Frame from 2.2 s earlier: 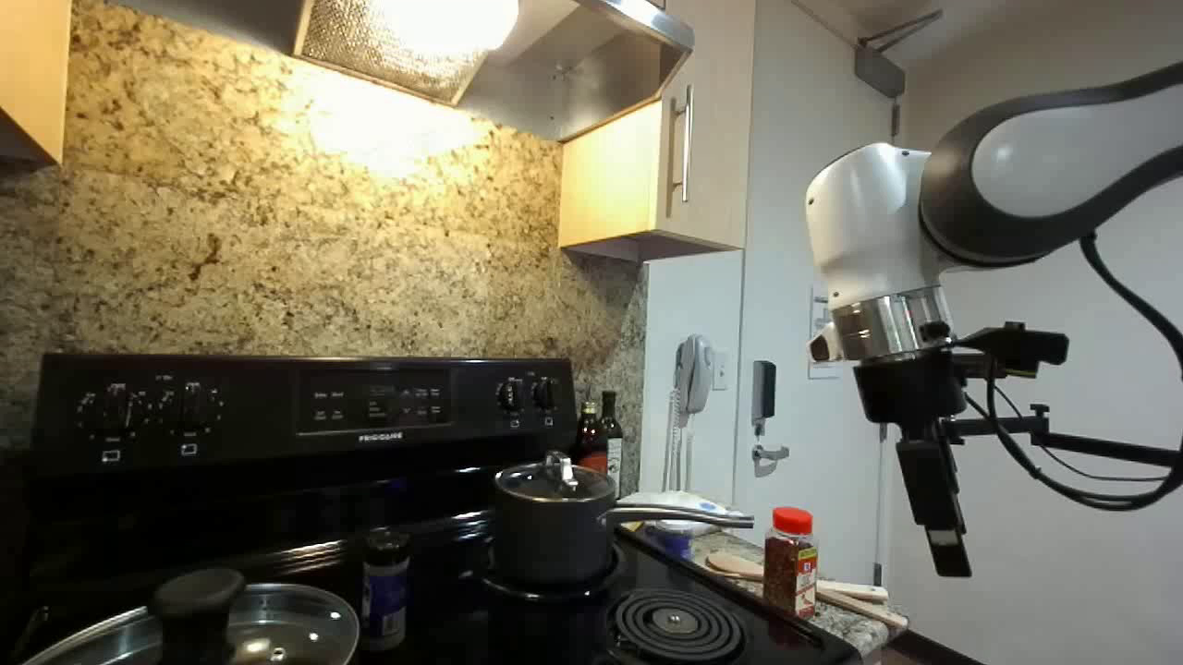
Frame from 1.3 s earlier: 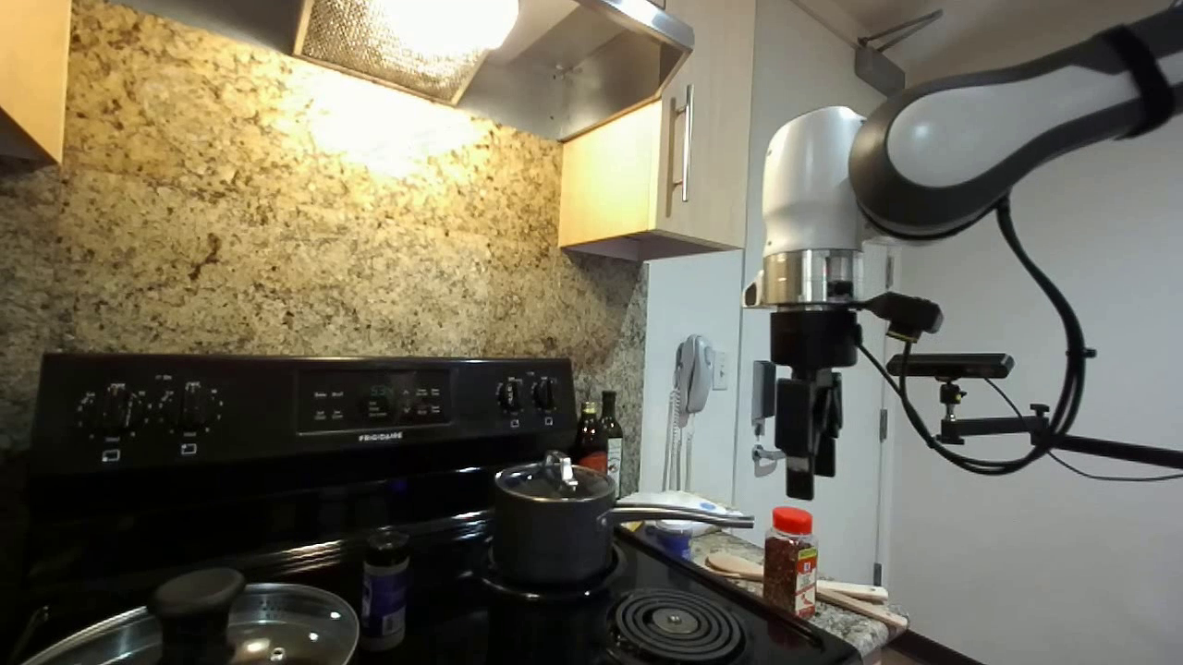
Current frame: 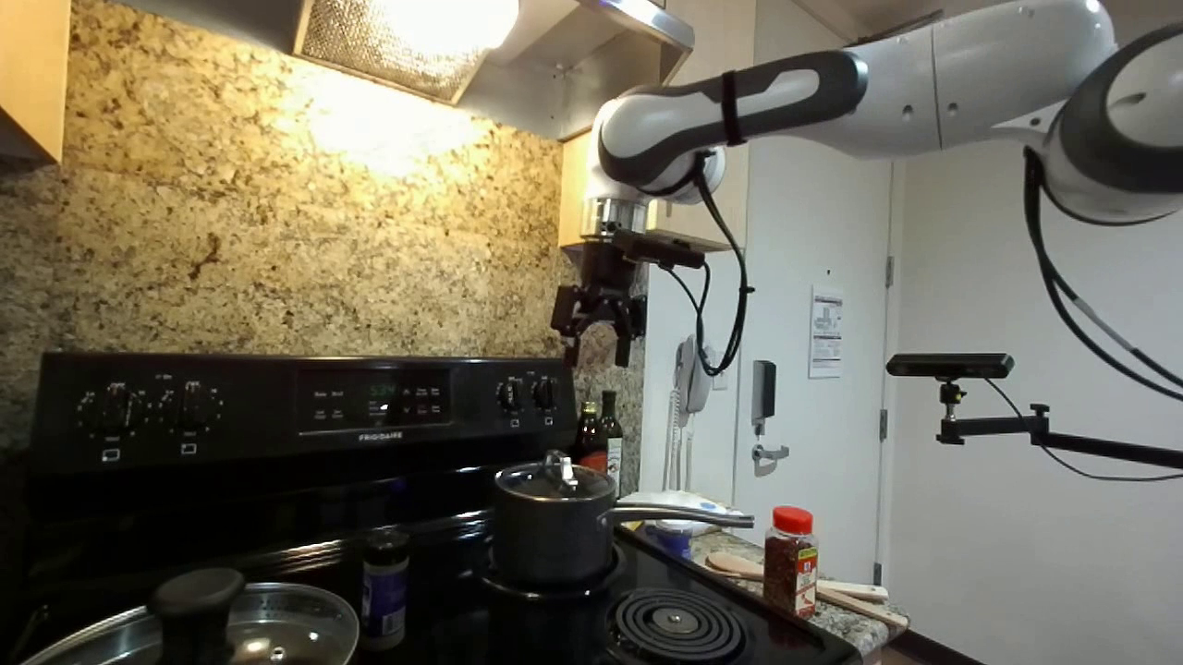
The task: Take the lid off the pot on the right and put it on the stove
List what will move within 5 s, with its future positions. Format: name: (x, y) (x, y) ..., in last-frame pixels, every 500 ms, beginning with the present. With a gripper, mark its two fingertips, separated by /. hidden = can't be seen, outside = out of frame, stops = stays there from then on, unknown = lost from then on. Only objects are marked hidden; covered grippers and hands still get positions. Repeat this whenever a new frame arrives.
gripper: (621, 366)/(574, 366) (611, 370)/(565, 371) (597, 373)/(551, 374) (593, 460)/(546, 462) (594, 484)/(546, 480) (596, 468)/(549, 466) (586, 446)/(538, 451) (592, 451)/(541, 457) (592, 453)/(539, 457) (589, 451)/(536, 455) (601, 455)/(549, 459)

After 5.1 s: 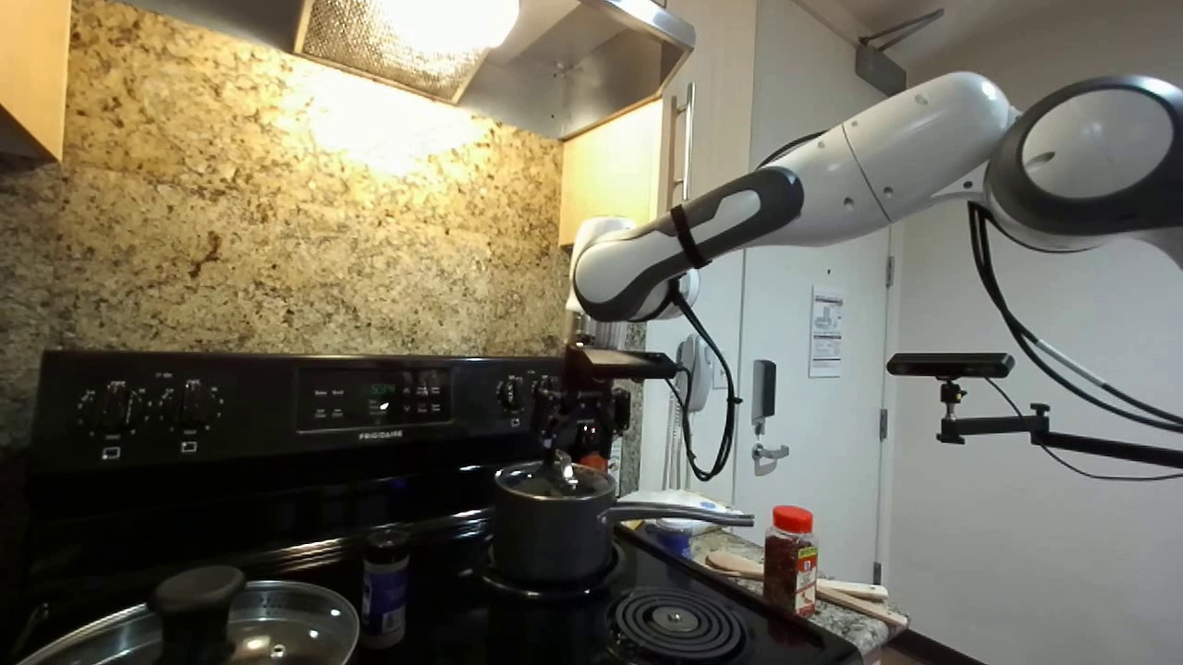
small glass lid with metal handle: (556, 480) (554, 480) (550, 477) (550, 469) (562, 469) (584, 480) (617, 522) (656, 579) (671, 609) stops
gripper: (603, 459)/(552, 464) (578, 474)/(533, 480) (559, 474)/(536, 477) (549, 465)/(542, 466) (560, 464)/(553, 465) (588, 468)/(582, 470) (615, 508)/(610, 511) (661, 579)/(657, 582) (677, 599)/(674, 601) (673, 616)/(670, 618) (677, 612)/(668, 617)

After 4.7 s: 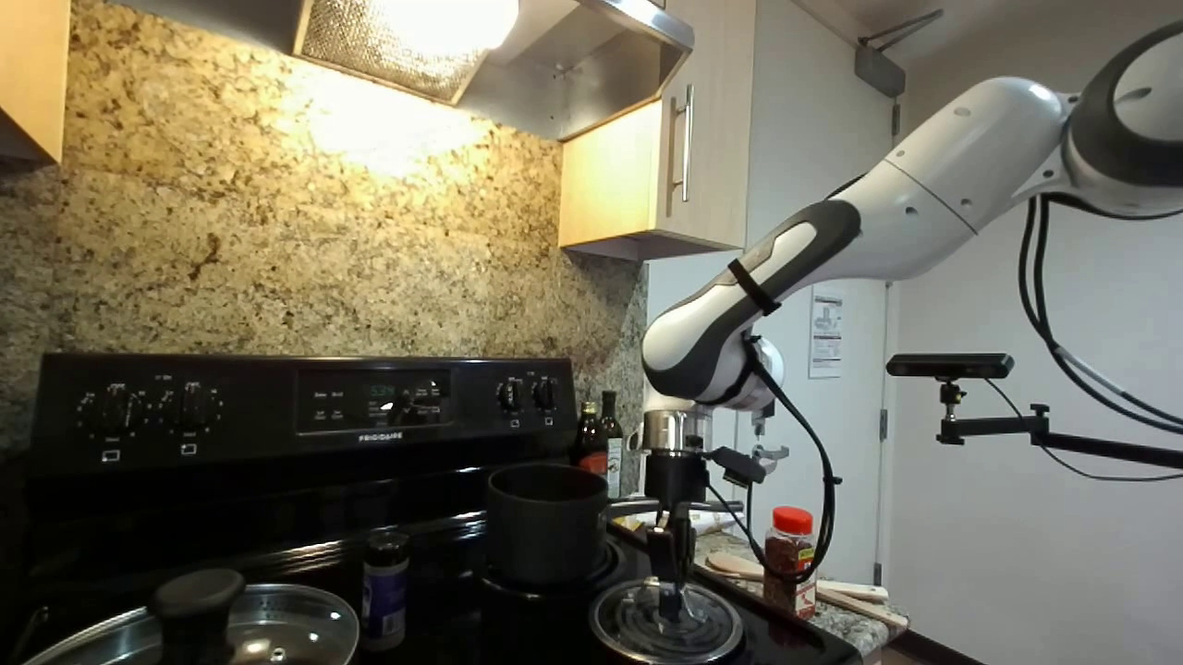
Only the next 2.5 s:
gripper: (674, 615)/(670, 617) (681, 610)/(668, 618) (679, 589)/(662, 605) (685, 588)/(667, 606) (684, 578)/(661, 594) (689, 534)/(665, 556)

